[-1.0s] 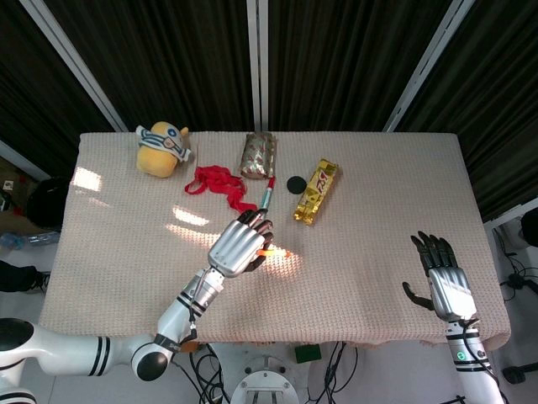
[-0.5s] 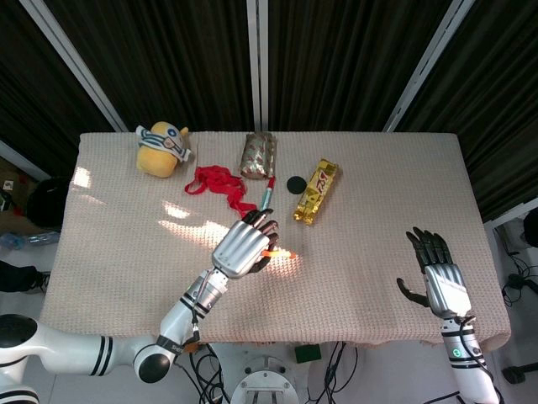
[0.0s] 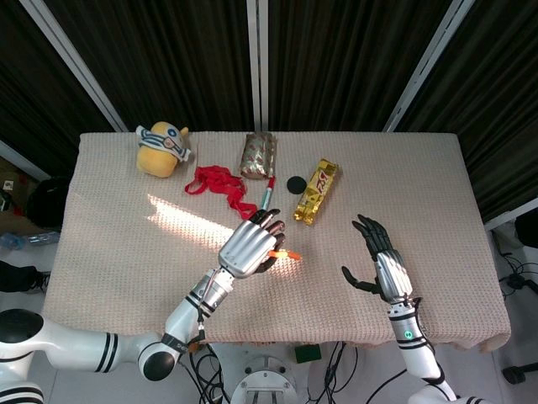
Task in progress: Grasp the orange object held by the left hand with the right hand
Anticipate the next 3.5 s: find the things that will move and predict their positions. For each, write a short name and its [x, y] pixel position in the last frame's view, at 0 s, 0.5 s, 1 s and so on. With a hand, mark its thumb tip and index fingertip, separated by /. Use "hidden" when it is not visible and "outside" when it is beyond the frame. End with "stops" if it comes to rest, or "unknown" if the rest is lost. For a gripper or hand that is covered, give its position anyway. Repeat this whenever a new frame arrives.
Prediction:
right robot hand: [343, 268]/[353, 221] [303, 272]/[307, 231] [290, 270]/[287, 243] [293, 263]/[290, 248] [293, 262]/[292, 250] [292, 261]/[292, 252] [295, 259]/[295, 253] [299, 259]/[299, 253]

